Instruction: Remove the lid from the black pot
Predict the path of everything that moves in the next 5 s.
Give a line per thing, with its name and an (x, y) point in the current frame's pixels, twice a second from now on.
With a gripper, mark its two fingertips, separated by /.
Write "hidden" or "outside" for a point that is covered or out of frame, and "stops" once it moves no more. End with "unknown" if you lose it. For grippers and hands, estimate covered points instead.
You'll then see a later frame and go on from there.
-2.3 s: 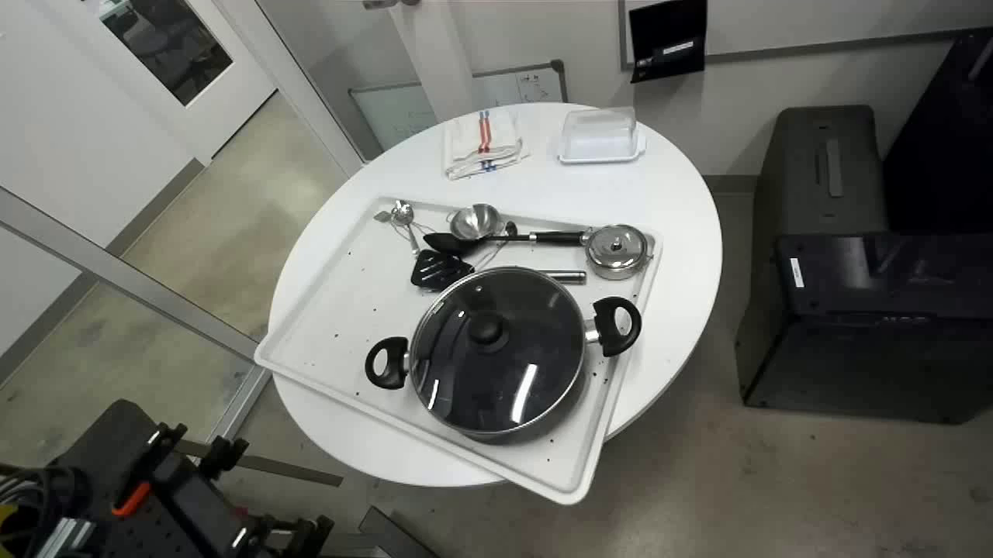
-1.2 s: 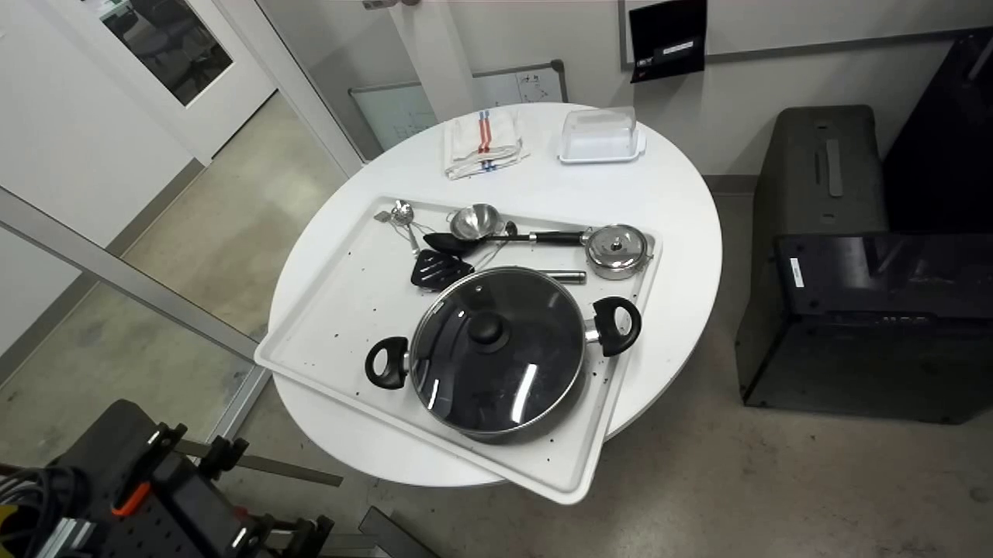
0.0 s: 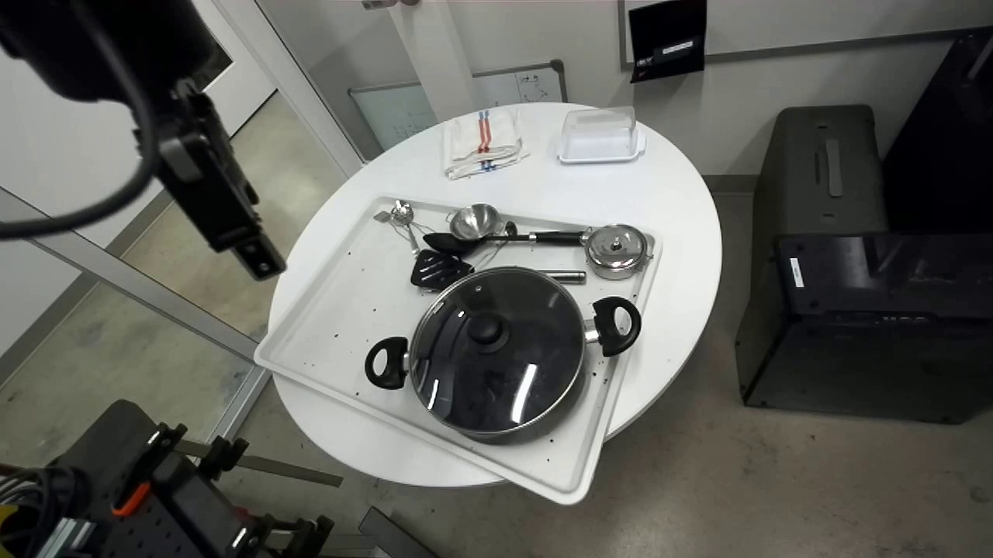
glass lid with black knob: (496, 349) (496, 349) (496, 349) (496, 349) (496, 349) (496, 349) (496, 349) (498, 348) (497, 347) (483, 343) (448, 309)
gripper: (275, 275)/(253, 212) (384, 292)/(365, 235) (435, 330)/(423, 274) (464, 356)/(454, 300) (478, 363)/(469, 309) (492, 354)/(483, 302) (494, 353)/(484, 303) (495, 348)/(488, 317) (496, 341)/(491, 314) (478, 344)/(474, 316) (453, 294)/(447, 268)

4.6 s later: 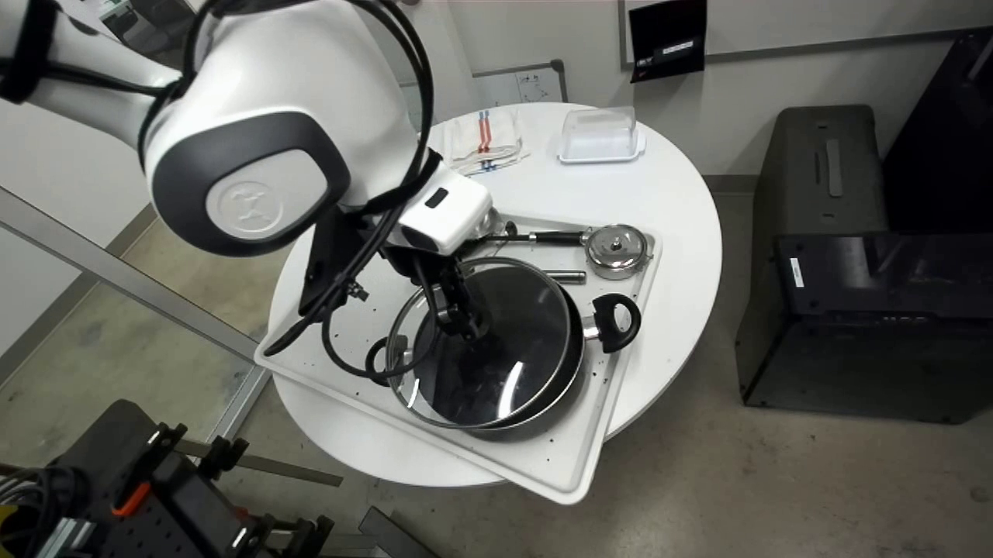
glass lid with black knob: (479, 343) (440, 300) (400, 262) (355, 262) (330, 297) (323, 326) (341, 327) (374, 319) (388, 317) stops
gripper: (474, 337)/(469, 309) (446, 283)/(439, 257) (395, 249)/(383, 233) (349, 240)/(335, 232) (322, 278)/(307, 276) (321, 308)/(306, 310) (327, 307)/(311, 308) (383, 293)/(364, 293) (390, 301)/(371, 301) (382, 306)/(363, 307) (388, 300)/(361, 302)

